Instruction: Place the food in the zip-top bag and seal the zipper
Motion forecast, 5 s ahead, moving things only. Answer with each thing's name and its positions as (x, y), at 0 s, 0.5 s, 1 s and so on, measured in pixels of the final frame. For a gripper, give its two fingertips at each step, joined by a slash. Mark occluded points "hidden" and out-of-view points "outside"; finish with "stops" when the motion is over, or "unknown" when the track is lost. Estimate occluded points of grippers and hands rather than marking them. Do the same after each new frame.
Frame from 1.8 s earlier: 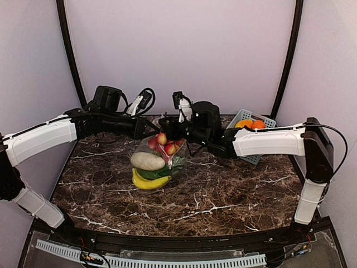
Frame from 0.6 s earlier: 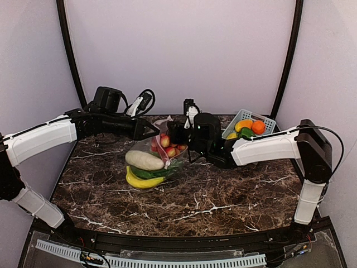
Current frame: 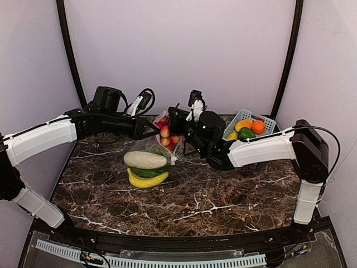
clear zip-top bag: (154, 154) (144, 165) (143, 168) (147, 171) (148, 170) (150, 169) (151, 168) (151, 168) (156, 164) (180, 145) (180, 155)
red fruit bunch: (167, 133) (160, 149) (158, 159) (161, 160) (163, 158) (165, 155) (166, 154) (166, 154) (169, 151) (182, 138) (183, 148)
yellow bananas: (147, 180) (141, 189) (133, 188) (140, 195) (141, 195) (141, 194) (142, 194) (142, 194) (148, 190) (177, 175) (174, 185)
white oblong vegetable: (146, 160) (139, 168) (136, 168) (140, 174) (141, 173) (142, 173) (142, 172) (142, 172) (147, 169) (171, 156) (169, 162)
dark green cucumber: (149, 171) (143, 180) (139, 180) (143, 186) (144, 186) (144, 185) (144, 184) (145, 184) (150, 181) (178, 166) (175, 176)
leafy green vegetable: (161, 157) (156, 172) (159, 176) (158, 181) (158, 180) (159, 180) (160, 179) (160, 179) (164, 176) (188, 162) (187, 170)
left gripper: (160, 130)/(160, 132) (160, 133)/(160, 135) (160, 136)/(160, 138) (163, 139)/(163, 142) (163, 139)/(163, 141) (163, 138)/(163, 140) (163, 137)/(163, 140) (163, 137)/(163, 140) (163, 135)/(163, 138) (162, 124)/(162, 126) (168, 130)/(168, 132)
right gripper: (169, 110)/(169, 118) (160, 128)/(160, 137) (161, 141)/(161, 149) (162, 143)/(163, 151) (171, 143)/(172, 149) (181, 143)/(181, 147) (184, 144)/(184, 146) (183, 146)/(184, 149) (184, 141)/(185, 143) (190, 122)/(190, 125) (189, 128)/(190, 130)

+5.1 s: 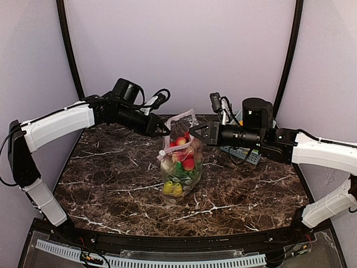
clear zip-top bag: (181, 157) (179, 158) (178, 158) (178, 157) (178, 158) (178, 158) (179, 158) (179, 158) (178, 158) (177, 158) (172, 159)
red fruit bunch: (183, 151) (181, 151) (180, 151) (180, 150) (180, 150) (181, 150) (182, 150) (181, 150) (180, 151) (179, 152) (175, 152)
yellow bananas: (173, 188) (172, 188) (171, 187) (171, 186) (171, 186) (171, 187) (172, 188) (171, 188) (170, 188) (168, 188) (162, 188)
white oblong vegetable: (168, 164) (166, 164) (165, 163) (165, 162) (165, 162) (165, 163) (165, 164) (165, 165) (164, 166) (162, 166) (158, 165)
dark green cucumber: (175, 178) (174, 177) (173, 176) (173, 176) (173, 176) (173, 176) (173, 177) (173, 177) (172, 178) (170, 178) (165, 177)
left gripper: (170, 132)/(170, 134) (157, 136)/(157, 138) (158, 145)/(157, 148) (162, 151)/(161, 154) (160, 151)/(160, 153) (158, 148)/(158, 150) (157, 149)/(157, 151) (157, 149)/(157, 151) (156, 148)/(156, 150) (154, 144)/(154, 147) (149, 139)/(149, 141)
right gripper: (189, 130)/(190, 132) (184, 128)/(185, 130) (183, 125)/(183, 128) (183, 125)/(183, 127) (183, 123)/(183, 125) (188, 114)/(188, 117) (198, 108)/(199, 111) (193, 109)/(194, 112) (190, 109)/(191, 112) (192, 107)/(192, 110) (205, 102)/(205, 105)

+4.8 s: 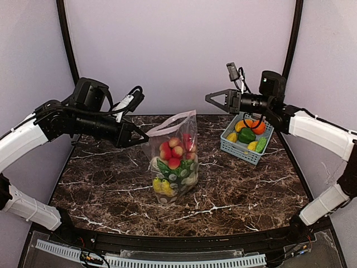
clear zip-top bag: (173, 158) (169, 161) (168, 163) (168, 164) (179, 144) (191, 158) (187, 159) (185, 160) stops
red fruit bunch: (177, 151) (171, 154) (170, 157) (170, 157) (182, 141) (194, 154) (190, 152) (188, 153) stops
yellow bananas: (162, 186) (161, 193) (161, 195) (161, 196) (167, 175) (176, 183) (174, 186) (175, 188) stops
white oblong vegetable: (160, 164) (155, 168) (153, 172) (153, 173) (164, 150) (176, 160) (170, 161) (169, 165) stops
dark green cucumber: (167, 175) (163, 181) (162, 184) (162, 185) (166, 162) (175, 169) (174, 169) (174, 171) stops
leafy green vegetable: (182, 173) (177, 175) (175, 177) (175, 178) (189, 163) (198, 177) (195, 175) stops
left gripper: (149, 138)/(148, 140) (149, 142)/(149, 144) (150, 146)/(149, 148) (150, 147)/(150, 150) (147, 132)/(147, 134) (162, 136)/(160, 138) (164, 134)/(163, 136) (163, 137)/(162, 139) stops
right gripper: (205, 96)/(206, 99) (203, 114)/(204, 117) (190, 124)/(191, 127) (180, 129)/(180, 132) (198, 117)/(198, 120) (215, 133)/(215, 135) (227, 126)/(228, 129) (238, 125)/(239, 131) (243, 125)/(245, 133) (241, 126)/(246, 133) (239, 130)/(244, 137)

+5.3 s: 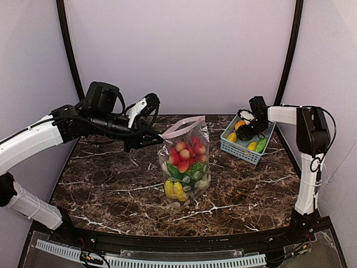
clear zip-top bag: (185, 161) (185, 161) (185, 161) (184, 162) (183, 163) (183, 163) (183, 163) (185, 149) (183, 148) (182, 155) (183, 155)
red fruit bunch: (187, 154) (187, 154) (187, 154) (186, 155) (186, 155) (186, 156) (185, 156) (189, 146) (187, 149) (185, 157) (187, 157)
yellow bananas: (175, 189) (175, 189) (175, 190) (175, 191) (176, 192) (176, 193) (176, 193) (173, 176) (162, 168) (155, 169) (157, 171)
white oblong vegetable: (168, 166) (168, 166) (168, 167) (168, 168) (167, 169) (167, 170) (167, 170) (169, 154) (166, 147) (163, 151) (165, 152)
dark green cucumber: (175, 172) (175, 172) (175, 172) (175, 173) (175, 174) (175, 175) (175, 175) (171, 161) (163, 157) (158, 160) (160, 161)
leafy green vegetable: (194, 176) (194, 176) (194, 176) (194, 177) (194, 177) (194, 178) (193, 178) (194, 167) (186, 169) (179, 176) (182, 177)
left gripper: (163, 139)/(162, 142) (163, 139)/(162, 142) (163, 140)/(162, 142) (163, 141)/(162, 143) (162, 142)/(162, 145) (162, 142)/(162, 145) (162, 143)/(162, 146) (157, 131)/(156, 134) (155, 127)/(154, 129) (156, 130)/(155, 132) (156, 133)/(155, 135)
right gripper: (237, 132)/(244, 139) (242, 127)/(248, 134) (244, 118)/(249, 124) (233, 113)/(236, 118) (213, 116)/(214, 120) (201, 118)/(202, 121) (198, 117)/(199, 119) (210, 107)/(210, 109) (220, 118)/(221, 121) (224, 133)/(225, 136) (234, 124)/(236, 128)

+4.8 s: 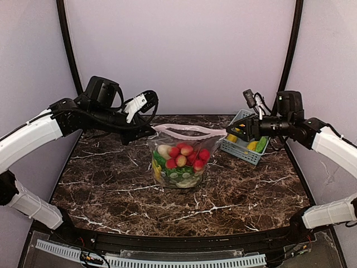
green bell pepper: (247, 133) (247, 133) (247, 133) (246, 133) (248, 130) (252, 125) (252, 108) (225, 101) (203, 119) (196, 128) (192, 137)
right gripper: (226, 128)/(226, 131) (247, 117)/(250, 123) (241, 120)/(247, 126) (239, 127)/(249, 132) (241, 128)/(253, 133) (246, 123)/(256, 128) (246, 109)/(252, 115) (227, 101)/(222, 110) (210, 114)/(203, 128) (204, 122)/(199, 138) (200, 129)/(196, 145)

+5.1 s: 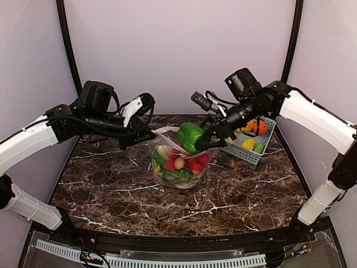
clear zip-top bag: (181, 156) (181, 156) (180, 156) (180, 155) (180, 155) (181, 155) (183, 151) (185, 154) (188, 160) stops
red fruit bunch: (186, 160) (186, 159) (186, 158) (186, 159) (186, 159) (186, 159) (187, 156) (190, 160) (194, 166) stops
yellow bananas: (157, 170) (156, 170) (156, 169) (156, 169) (156, 169) (156, 169) (160, 167) (164, 171) (167, 178) (167, 183) (167, 183)
white oblong vegetable: (165, 152) (164, 152) (164, 151) (164, 151) (164, 151) (163, 151) (165, 149) (167, 153) (168, 159) stops
dark green cucumber: (159, 161) (159, 160) (158, 160) (158, 160) (158, 160) (158, 160) (160, 157) (162, 160) (165, 167) (167, 170) (167, 170)
leafy green vegetable: (181, 178) (181, 177) (181, 176) (182, 176) (182, 176) (182, 176) (184, 174) (187, 179) (189, 186) stops
green bell pepper: (191, 138) (187, 136) (185, 137) (182, 144) (179, 148) (176, 151) (175, 150) (175, 155) (175, 162) (178, 164) (178, 164)
left gripper: (156, 135)/(155, 137) (155, 135)/(154, 137) (155, 135)/(154, 137) (155, 135)/(154, 137) (155, 135)/(154, 137) (155, 135)/(154, 137) (154, 133)/(153, 136) (154, 137)/(153, 140) (156, 142)/(155, 145) (147, 144)/(152, 156) (154, 150)/(154, 154)
right gripper: (199, 130)/(196, 146) (194, 131)/(189, 143) (190, 133)/(186, 142) (192, 137)/(189, 145) (195, 134)/(194, 141) (199, 131)/(199, 135) (201, 125)/(202, 128) (204, 127)/(205, 130) (207, 133)/(208, 136) stops

